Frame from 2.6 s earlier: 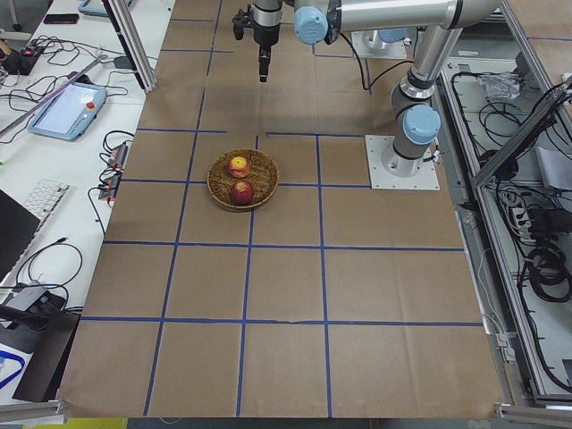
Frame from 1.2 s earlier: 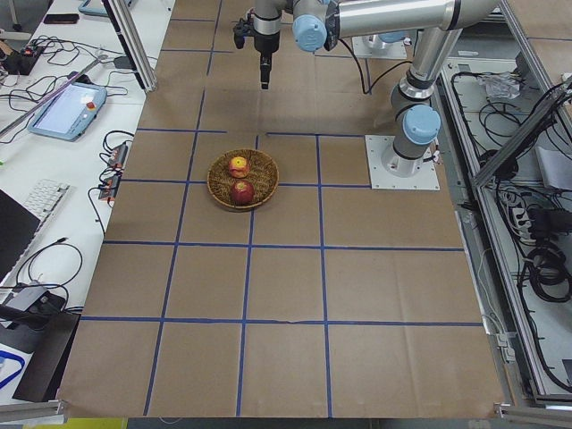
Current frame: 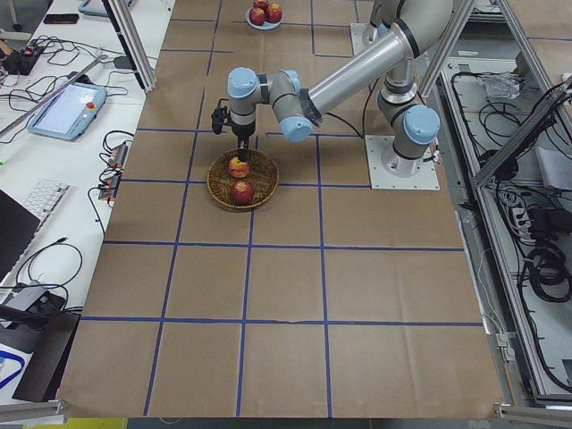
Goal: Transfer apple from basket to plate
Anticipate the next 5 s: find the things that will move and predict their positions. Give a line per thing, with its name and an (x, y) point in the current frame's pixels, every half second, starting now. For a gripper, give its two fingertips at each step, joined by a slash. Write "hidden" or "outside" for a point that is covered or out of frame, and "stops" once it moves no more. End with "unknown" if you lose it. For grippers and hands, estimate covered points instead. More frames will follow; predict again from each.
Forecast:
yellow-red apple: (239, 167) (239, 167) (239, 168) (239, 158) (239, 135) (251, 109) (264, 94) (268, 84) (263, 83) stops
right gripper: (242, 162)/(243, 147) (239, 171)/(241, 155) (237, 180)/(239, 163) (239, 168)/(240, 154) (239, 146)/(240, 132) (250, 119)/(251, 106) (263, 102)/(264, 90) (268, 92)/(268, 81) (262, 91)/(263, 80) (254, 80)/(255, 69) (248, 68)/(248, 57)

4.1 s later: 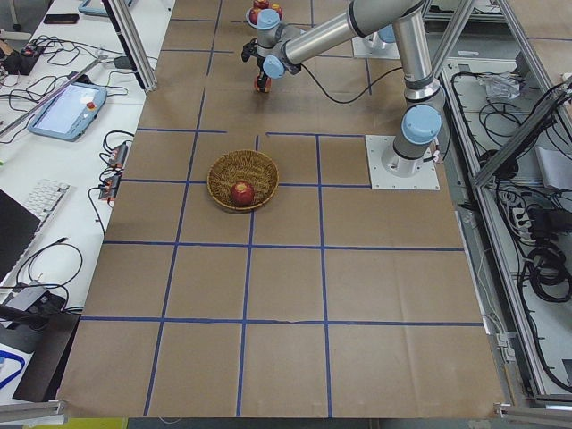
yellow-red apple: (262, 83) (262, 83) (262, 83) (262, 83) (262, 83) (262, 83) (262, 83) (262, 83) (262, 82) (259, 70) (256, 58)
right gripper: (261, 91)/(262, 80) (252, 77)/(253, 66) (249, 68)/(250, 57) (256, 66)/(257, 56) (263, 64)/(264, 53) (270, 62)/(270, 50) (274, 60)/(274, 48) stops
left gripper: outside outside outside outside outside outside (254, 80)/(255, 70) (257, 86)/(258, 75) (260, 90)/(261, 79) (257, 77)/(258, 66) (255, 64)/(256, 54)

